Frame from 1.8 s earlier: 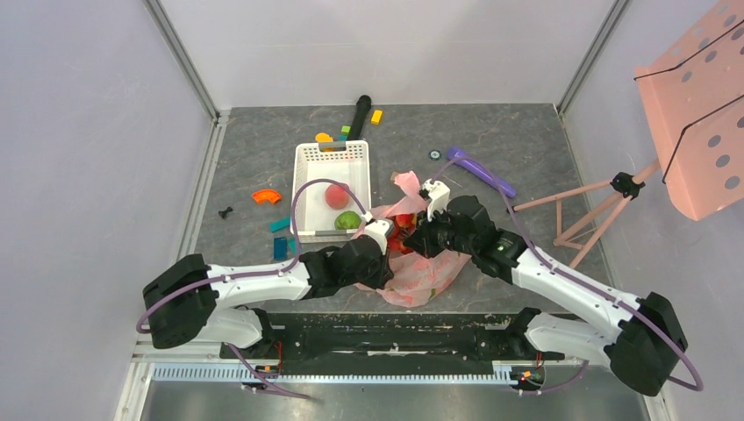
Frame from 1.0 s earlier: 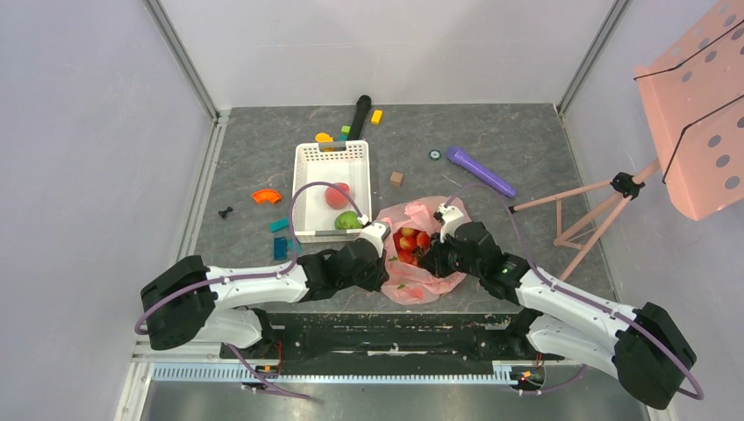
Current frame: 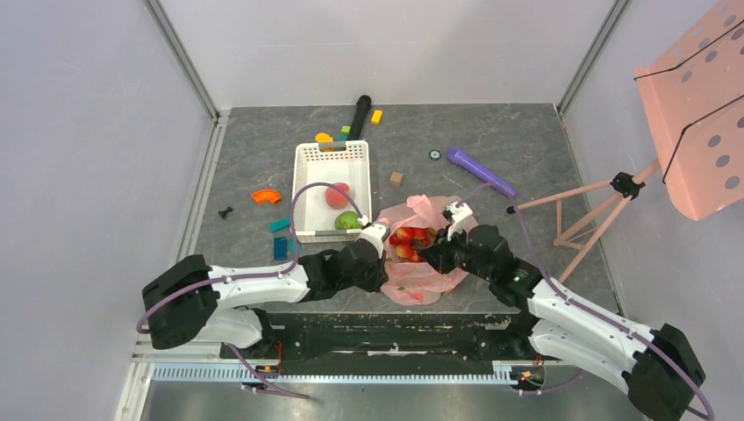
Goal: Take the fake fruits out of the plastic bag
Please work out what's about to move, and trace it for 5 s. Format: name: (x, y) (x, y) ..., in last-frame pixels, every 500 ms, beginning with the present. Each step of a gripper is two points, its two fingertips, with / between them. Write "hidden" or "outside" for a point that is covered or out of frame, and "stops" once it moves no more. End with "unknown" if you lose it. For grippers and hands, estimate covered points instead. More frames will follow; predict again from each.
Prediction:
pink plastic bag: (422, 249) (424, 242) (428, 237) (422, 227) (413, 218) (416, 219) (423, 216) (431, 249) (427, 254) stops
bunch of red and yellow fruits: (412, 243) (415, 227) (419, 213) (401, 191) (392, 177) (391, 188) (396, 187) (396, 153) (370, 160) (340, 177) (323, 190)
yellow fake fruit: hidden (442, 223) (443, 219) hidden hidden hidden hidden (421, 228) hidden hidden hidden
robot's left gripper: (387, 277)/(387, 277) (387, 277)/(387, 277) (386, 277)/(386, 277) (386, 275)/(386, 275) (362, 256)/(388, 266) (364, 248)/(392, 261) (399, 248)/(399, 248) (408, 304)/(408, 304) (399, 312)/(399, 312) (391, 312)/(391, 312) (385, 309)/(385, 309)
robot's right gripper: (419, 252)/(420, 251) (421, 238)/(422, 237) (425, 232)/(426, 232) (402, 202)/(403, 201) (396, 192)/(398, 191) (396, 201)/(397, 200) (400, 204)/(400, 203) (399, 168)/(401, 168) (355, 147)/(357, 146) (326, 173)/(328, 172) (328, 188)/(343, 178)

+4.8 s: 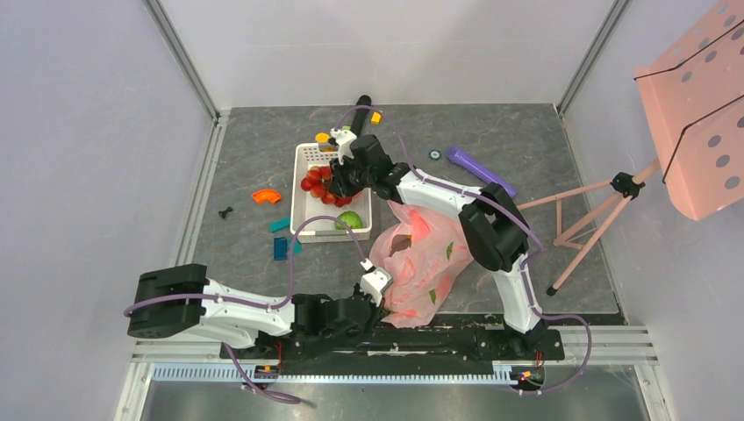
pink plastic bag: (421, 258) (423, 250) (440, 221) (453, 198) (449, 195) (446, 196) (444, 198) (444, 198) (439, 183) (445, 179) (459, 193)
robot's left gripper: (388, 310)/(388, 310) (385, 304)/(385, 304) (410, 239)/(410, 239) (450, 197)/(450, 197) (444, 182)/(444, 182) (429, 176)/(429, 176) (425, 183)/(425, 183) (424, 182)/(424, 182) (403, 155)/(403, 155) (425, 119)/(425, 119) (436, 167)/(436, 167)
robot's right gripper: (331, 189)/(335, 186) (337, 163)/(360, 149) (451, 124)/(493, 118) (493, 158)/(536, 159) (513, 163)/(552, 170) (484, 149)/(520, 151) (480, 138)/(513, 144) (459, 147)/(485, 154) (485, 146)/(486, 146) (482, 200)/(494, 199) (513, 187)/(536, 187)

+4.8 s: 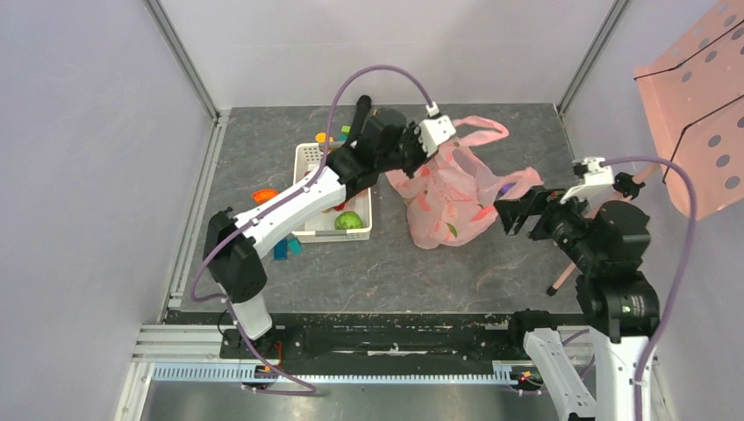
pink plastic bag: (456, 188) (461, 197) (461, 207) (458, 217) (457, 219) (457, 218) (460, 220) (457, 223) (454, 227) (450, 234) (446, 240)
yellow fake fruit: hidden hidden hidden (457, 229) hidden (449, 236) hidden hidden hidden hidden (439, 244)
robot's left gripper: (434, 155)/(434, 155) (441, 154)/(441, 154) (442, 156)/(442, 156) (445, 166)/(445, 166) (425, 160)/(443, 188) (398, 198)/(419, 220) (419, 206)/(435, 227) (436, 223)/(442, 232) (428, 232)/(428, 232) (414, 255)/(414, 255) (405, 252)/(405, 252)
robot's right gripper: (497, 200)/(530, 197) (509, 175)/(515, 175) (477, 205)/(480, 205) (434, 257)/(436, 256) (429, 244)/(435, 241) (436, 240)/(442, 238) (420, 248)/(423, 246) (413, 250)/(416, 248) (427, 235)/(435, 232) (441, 249)/(448, 247) (453, 274)/(458, 273)

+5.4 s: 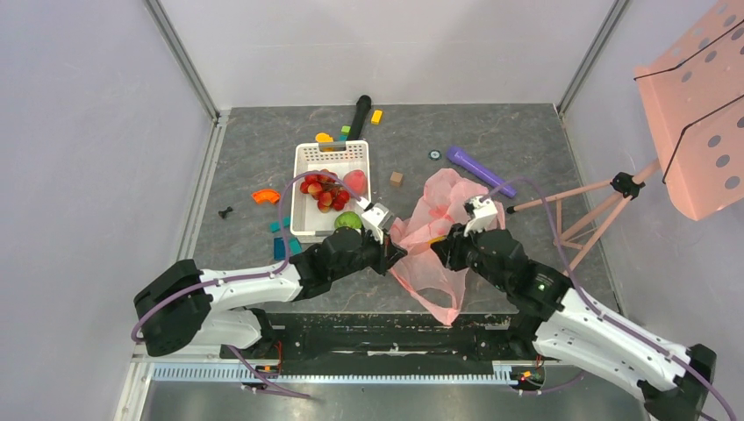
robot's right gripper: (432, 243)/(437, 242) (444, 250)/(449, 249) (445, 274)/(449, 273) (429, 238)/(436, 236) (436, 224)/(443, 222) (424, 233)/(448, 227) (421, 236)/(452, 229) (425, 233)/(445, 229) (436, 239)/(463, 234) (444, 239)/(471, 235) (441, 254)/(473, 248)

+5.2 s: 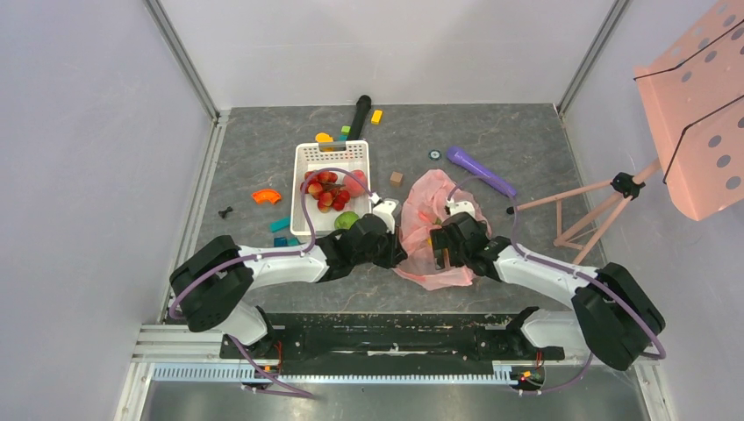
yellow fake fruit: (436, 242) (437, 242) (438, 237) (436, 237) (432, 236) (428, 231) (430, 226) (432, 228) hidden hidden (431, 234)
robot's left gripper: (406, 255)/(406, 255) (406, 256)/(406, 256) (407, 257)/(407, 257) (401, 247)/(401, 247) (409, 244)/(409, 244) (412, 228)/(412, 228) (413, 232)/(413, 232) (413, 234)/(413, 234) (412, 234)/(412, 234) (410, 236)/(410, 236) (401, 249)/(401, 249)
robot's right gripper: (440, 257)/(472, 251) (435, 242)/(467, 236) (428, 230)/(456, 227) (425, 236)/(452, 232) (420, 235)/(445, 230) (426, 233)/(440, 221) (431, 222)/(443, 207) (429, 231)/(441, 213) (432, 235)/(444, 219) (428, 218)/(443, 202) (428, 252)/(442, 238)

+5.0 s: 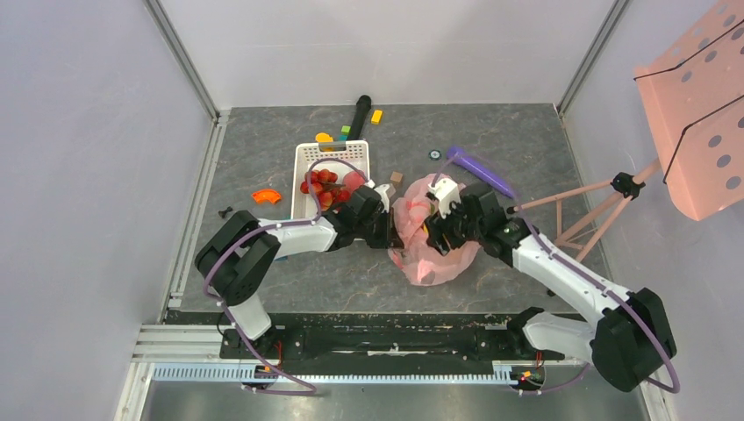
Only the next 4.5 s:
pink plastic bag: (436, 231) (435, 254) (435, 252) (435, 250) (436, 250) stops
yellow fake fruit: (430, 230) (443, 273) (442, 269) (443, 263) (445, 262) (445, 265) (446, 266) hidden hidden (445, 233)
robot's left gripper: (403, 246)/(403, 246) (404, 275)/(404, 275) (407, 272)/(407, 272) (408, 272)/(408, 272) (408, 272)/(408, 272) (408, 272)/(408, 272) (407, 271)/(407, 271) stops
robot's right gripper: (428, 241)/(443, 227) (424, 275)/(445, 259) (421, 268)/(448, 255) (420, 256)/(447, 249) (424, 253)/(452, 248) (430, 260)/(455, 253) (429, 260)/(456, 247) (433, 263)/(454, 252) (434, 264)/(453, 254) (436, 248)/(454, 237)

